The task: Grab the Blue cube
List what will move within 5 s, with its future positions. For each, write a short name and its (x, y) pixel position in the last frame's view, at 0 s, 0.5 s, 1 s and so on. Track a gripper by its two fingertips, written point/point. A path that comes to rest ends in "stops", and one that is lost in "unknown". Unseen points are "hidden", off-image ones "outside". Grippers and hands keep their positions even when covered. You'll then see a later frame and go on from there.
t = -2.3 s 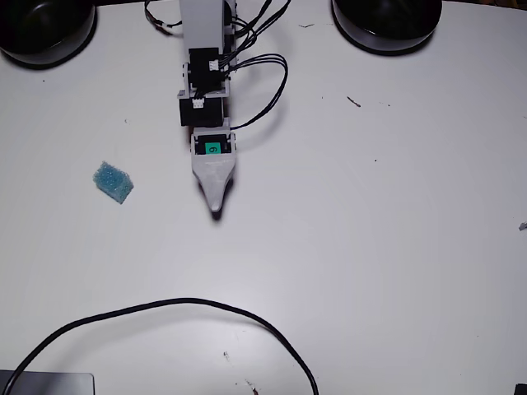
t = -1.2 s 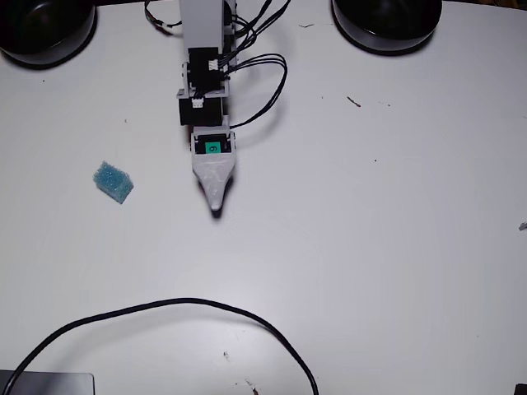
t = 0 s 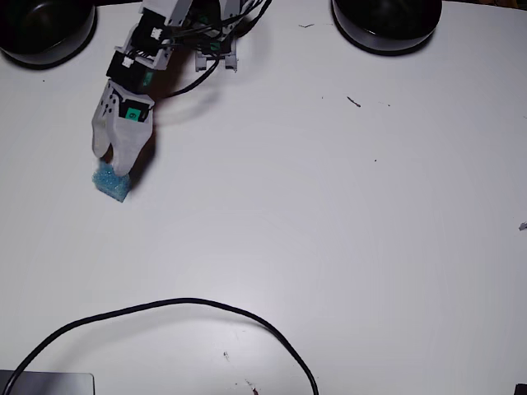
blue foam cube: (111, 181) (111, 181) (110, 180) (109, 180) (101, 177) (150, 194) (248, 189) (347, 141) (397, 68) hidden hidden
robot gripper: (99, 156)/(120, 174) (93, 164)/(121, 184) (87, 173)/(123, 194) (85, 179)/(124, 201) (83, 177)/(114, 198) (130, 197)/(166, 208) (230, 202)/(271, 196) (339, 161)/(370, 138) (400, 87)/(416, 56) outside outside

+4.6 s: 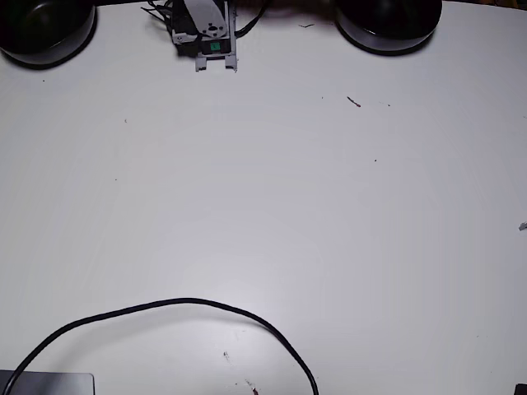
robot gripper: outside outside outside (417, 37)/(430, 0) (354, 92)/(371, 68) (290, 148)/(312, 136) (233, 191)/(253, 192) (198, 194)/(201, 196) (191, 197)/(191, 197) (197, 198)/(197, 198) (200, 198)/(199, 198)

